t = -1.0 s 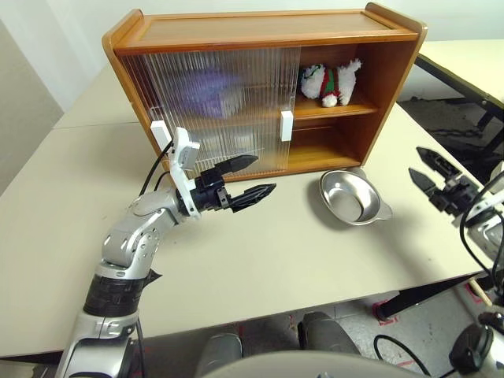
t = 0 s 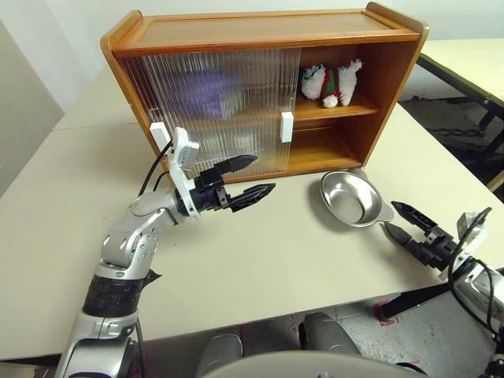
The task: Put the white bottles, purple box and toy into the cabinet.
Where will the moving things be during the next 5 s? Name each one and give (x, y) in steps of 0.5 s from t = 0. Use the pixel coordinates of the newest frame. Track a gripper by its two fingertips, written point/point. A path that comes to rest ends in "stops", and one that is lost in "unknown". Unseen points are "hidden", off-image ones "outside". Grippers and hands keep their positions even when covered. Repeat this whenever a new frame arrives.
steel bowl with handles: (353, 198) (352, 194) (353, 189) (354, 181) (340, 162) (327, 151) (323, 144) (325, 135) (328, 134) (332, 138) (336, 139)
ribbed glass sliding door with white handle: (230, 113) (231, 113) (232, 113) (232, 113) (232, 113) (234, 113) (236, 113) (240, 113) (246, 113) stops
left gripper: (257, 157)/(276, 184) (258, 157)/(276, 185) (259, 157)/(277, 185) (260, 158)/(278, 185) (258, 156)/(277, 184) (257, 156)/(276, 184) (256, 156)/(275, 184) (252, 158)/(272, 184) (246, 158)/(267, 185) stops
right gripper: (391, 202)/(383, 222) (388, 198)/(382, 213) (386, 195)/(383, 203) (387, 190)/(386, 193) (370, 169)/(369, 172) (354, 157)/(353, 160) (348, 149)/(347, 152) (349, 138)/(348, 141) (348, 138)/(347, 141) (354, 142)/(350, 149) (366, 142)/(355, 160)

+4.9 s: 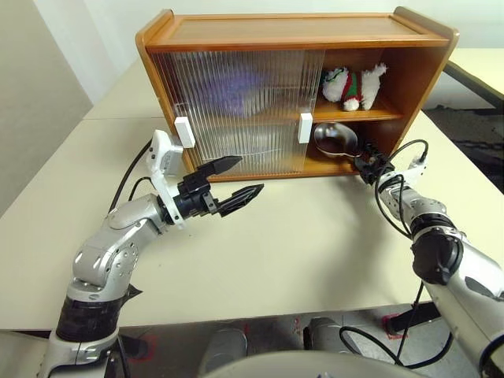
steel bowl with handles: (336, 139) (335, 139) (322, 138) stops
ribbed glass sliding door with white handle: (250, 113) (249, 113) (235, 113) (230, 114) (232, 113) (235, 113) (240, 112) (260, 111) (292, 110) (325, 108) (335, 107)
left gripper: (243, 158)/(265, 184) (250, 157)/(271, 184) (254, 156)/(273, 183) (254, 158)/(273, 186) (250, 161)/(269, 190) (247, 162)/(267, 190) (249, 161)/(269, 189) (252, 161)/(271, 188) stops
right gripper: (365, 142)/(354, 158) (371, 145)/(361, 166) (345, 182)/(344, 184) (318, 176)/(317, 179) (282, 150)/(281, 152) (268, 138)/(266, 140) (279, 133)/(278, 135) (299, 126)/(296, 127) (330, 128)/(328, 129) (359, 128)/(357, 129) (366, 126)/(363, 128)

